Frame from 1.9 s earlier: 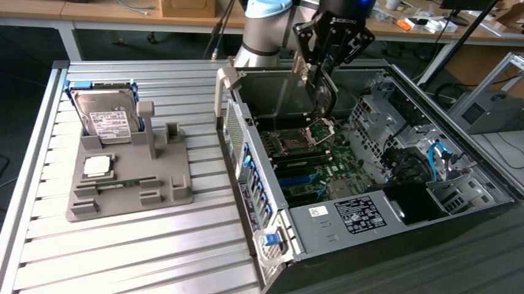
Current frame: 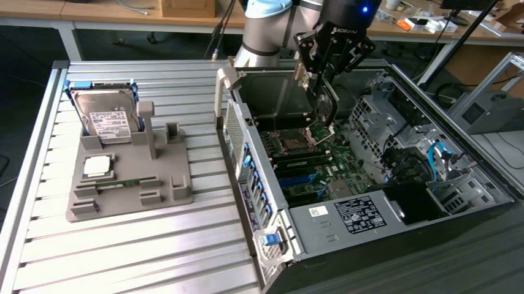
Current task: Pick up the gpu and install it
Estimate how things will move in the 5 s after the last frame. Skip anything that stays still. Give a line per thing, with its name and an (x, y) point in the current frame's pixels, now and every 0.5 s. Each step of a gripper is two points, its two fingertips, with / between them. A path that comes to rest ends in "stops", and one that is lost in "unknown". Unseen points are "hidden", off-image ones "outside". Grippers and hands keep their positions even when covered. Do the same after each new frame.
graphics card: (318, 96) (318, 98) (318, 100) (318, 102) (318, 104) (318, 106) (318, 108) (318, 109) stops
gripper: (323, 88)/(314, 88) (323, 91)/(314, 91) (323, 93)/(313, 93) (322, 94)/(313, 94) (322, 97)/(313, 97) (322, 100)/(313, 101) (322, 102)/(313, 103) (322, 104)/(313, 104) (322, 105)/(313, 105) stops

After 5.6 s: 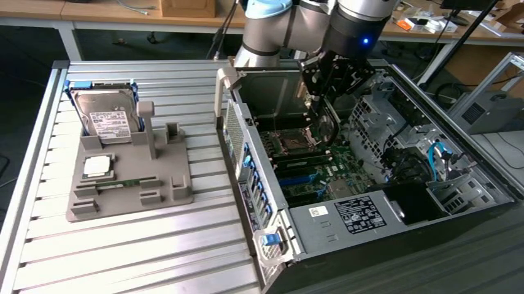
gripper: (326, 108)/(317, 108) (327, 108)/(319, 109) (329, 109)/(320, 109) (331, 109)/(322, 109) (332, 109)/(324, 110) (334, 110)/(325, 110) stops

